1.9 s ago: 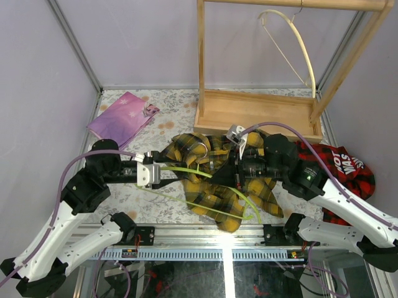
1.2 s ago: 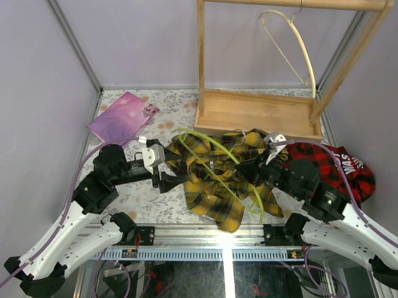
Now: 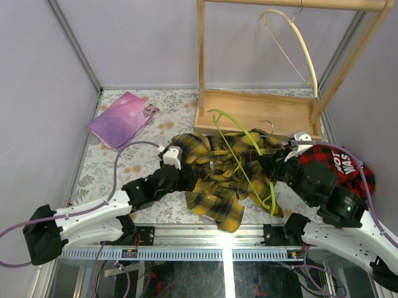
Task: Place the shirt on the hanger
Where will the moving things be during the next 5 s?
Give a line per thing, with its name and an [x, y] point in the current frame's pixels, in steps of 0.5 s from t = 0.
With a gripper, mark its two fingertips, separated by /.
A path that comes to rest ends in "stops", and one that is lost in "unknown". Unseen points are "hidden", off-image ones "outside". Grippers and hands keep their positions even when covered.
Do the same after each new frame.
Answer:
green hanger: [249, 156] [251, 158] [253, 159] [253, 163] [252, 169] [245, 168] [231, 163] [220, 161] [212, 157] [207, 142] [202, 134]
yellow plaid shirt: [223, 176] [223, 176] [223, 176] [223, 175] [223, 173] [222, 172] [221, 172] [221, 172] [219, 171] [215, 168] [212, 166]
robot's left gripper: [182, 176]/[197, 178] [187, 173]/[194, 173] [190, 160]/[190, 160] [192, 149]/[193, 149] [188, 139]/[188, 139] [191, 138]/[191, 138] [197, 140]/[197, 140] [203, 144]/[204, 145] [199, 147]/[199, 147] [193, 125]/[193, 125] [194, 119]/[194, 119]
robot's right gripper: [257, 155]/[259, 155] [254, 159]/[255, 159] [257, 161]/[258, 160] [274, 163]/[276, 161] [264, 169]/[265, 167] [254, 167]/[256, 166] [240, 161]/[242, 160] [229, 159]/[230, 158] [221, 158]/[222, 156] [218, 141]/[219, 139] [217, 136]/[218, 134]

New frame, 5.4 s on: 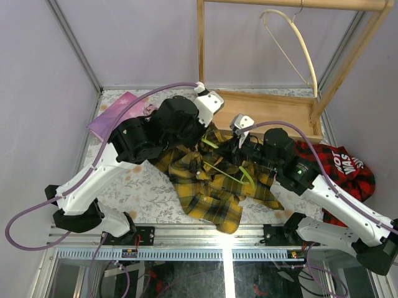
green hanger: [201, 148] [203, 150] [206, 149] [209, 148] [211, 161] [213, 172] [214, 180] [211, 186] [196, 180] [188, 161] [188, 150]
yellow plaid shirt: [214, 171] [215, 173] [215, 171] [215, 170] [216, 175] [215, 180] [211, 184] [209, 188] [206, 187] [205, 186] [205, 183]
robot's left gripper: [203, 131]/[203, 131] [205, 139]/[205, 139] [212, 142]/[217, 148] [188, 137]/[204, 156] [163, 121]/[184, 146] [196, 150]/[205, 175] [206, 171]/[208, 181] [208, 180]/[208, 182] [190, 175]/[190, 177] [176, 158]/[177, 160] [177, 147]/[179, 149]
robot's right gripper: [215, 149]/[215, 147] [218, 151]/[219, 149] [219, 148]/[220, 147] [226, 147]/[227, 146] [226, 158]/[227, 157] [230, 175]/[230, 173] [230, 180]/[230, 178] [231, 180]/[231, 178] [256, 156]/[267, 145] [247, 160]/[258, 154] [224, 167]/[230, 165]

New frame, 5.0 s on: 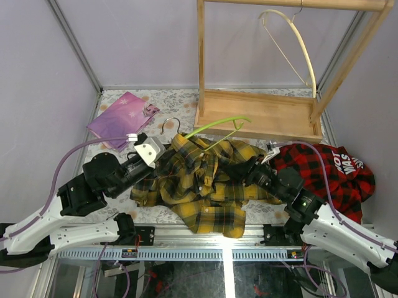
green hanger: [188, 149] [189, 148] [189, 148] [191, 153] [193, 162] [195, 165] [192, 164] [190, 165] [194, 169] [197, 174] [200, 180]
yellow plaid shirt: [205, 183] [205, 182] [205, 182] [206, 183] [208, 186] [209, 185] [208, 186] [206, 187] [206, 187] stops
robot's left gripper: [178, 146]/[179, 148] [179, 145]/[181, 147] [179, 145]/[181, 147] [179, 151]/[180, 152] [179, 158]/[180, 160] [181, 162]/[182, 164] [173, 159]/[174, 161] [170, 156]/[171, 158] [176, 162]/[177, 164] [187, 174]/[188, 176] [192, 177]/[193, 179]
robot's right gripper: [223, 167]/[229, 166] [211, 169]/[218, 168] [213, 170]/[213, 170] [230, 163]/[230, 163] [250, 151]/[250, 151] [259, 151]/[259, 151] [250, 159]/[264, 155] [257, 165]/[272, 157] [249, 169]/[262, 152] [220, 174]/[228, 153] [220, 177]/[221, 175]

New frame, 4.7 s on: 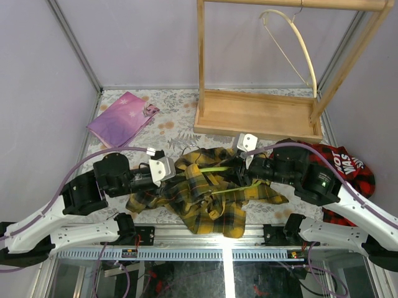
green hanger: [199, 178] [201, 183] [202, 186] [192, 175] [189, 163] [191, 151] [192, 146] [194, 146] [193, 149] [191, 156] [190, 158]
robot's left gripper: [190, 176]/[191, 178] [194, 179]/[195, 182] [202, 180]/[202, 182] [192, 173]/[193, 174] [170, 147]/[171, 148] [180, 138]/[181, 139] [185, 134]/[186, 135] [185, 132]/[186, 133] [183, 135]/[184, 136] [178, 146]/[178, 148] [178, 146]/[178, 148]
robot's right gripper: [218, 172]/[220, 164] [219, 178]/[219, 177] [218, 180]/[219, 179] [231, 170]/[240, 152] [248, 159]/[265, 154] [223, 160]/[234, 165] [215, 163]/[222, 171] [212, 168]/[217, 173] [223, 166]/[223, 166] [238, 152]/[238, 152] [241, 158]/[248, 161]

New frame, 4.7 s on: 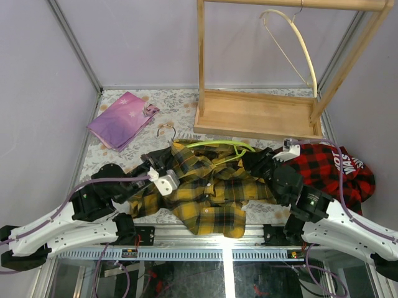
green hanger: [190, 158] [189, 157] [189, 156] [189, 153] [189, 151] [189, 150] [188, 150] [187, 152] [185, 156] [185, 158] [187, 159]
robot's left gripper: [177, 147]/[178, 148] [179, 146]/[180, 148] [178, 145]/[178, 147] [179, 142]/[179, 143] [181, 139]/[182, 140] [179, 139]/[179, 140] [178, 139]/[179, 140] [177, 140]/[177, 141] [172, 148]/[173, 149] [172, 151]/[173, 152] [174, 151]/[174, 153]
robot's right gripper: [242, 151]/[248, 153] [240, 163]/[247, 167] [237, 162]/[243, 167] [232, 161]/[238, 169] [226, 161]/[228, 170] [223, 163]/[224, 171] [227, 158]/[227, 165] [226, 163]/[226, 163] [237, 155]/[237, 155] [246, 152]/[246, 152] [253, 147]/[253, 147]

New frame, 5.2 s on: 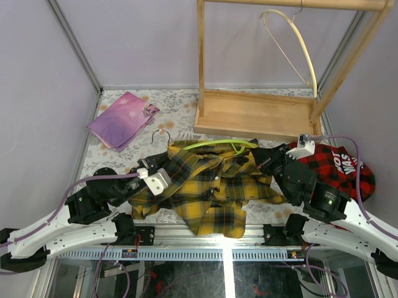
robot's left gripper: [174, 152]/[175, 153] [175, 153]/[176, 154] [175, 153]/[176, 155] [174, 153]/[175, 154] [175, 152]/[176, 153] [178, 147]/[178, 148] [180, 144]/[180, 145] [178, 142]/[179, 144] [179, 143]/[179, 144] stops
robot's right gripper: [255, 147]/[255, 147] [256, 146]/[256, 146] [256, 145]/[256, 145] [255, 143]/[255, 143] [256, 140]/[256, 140] [255, 142]/[255, 142] [253, 144]/[253, 144] [249, 144]/[249, 144] [239, 154]/[239, 154] [246, 152]/[246, 152] [253, 147]/[253, 147]

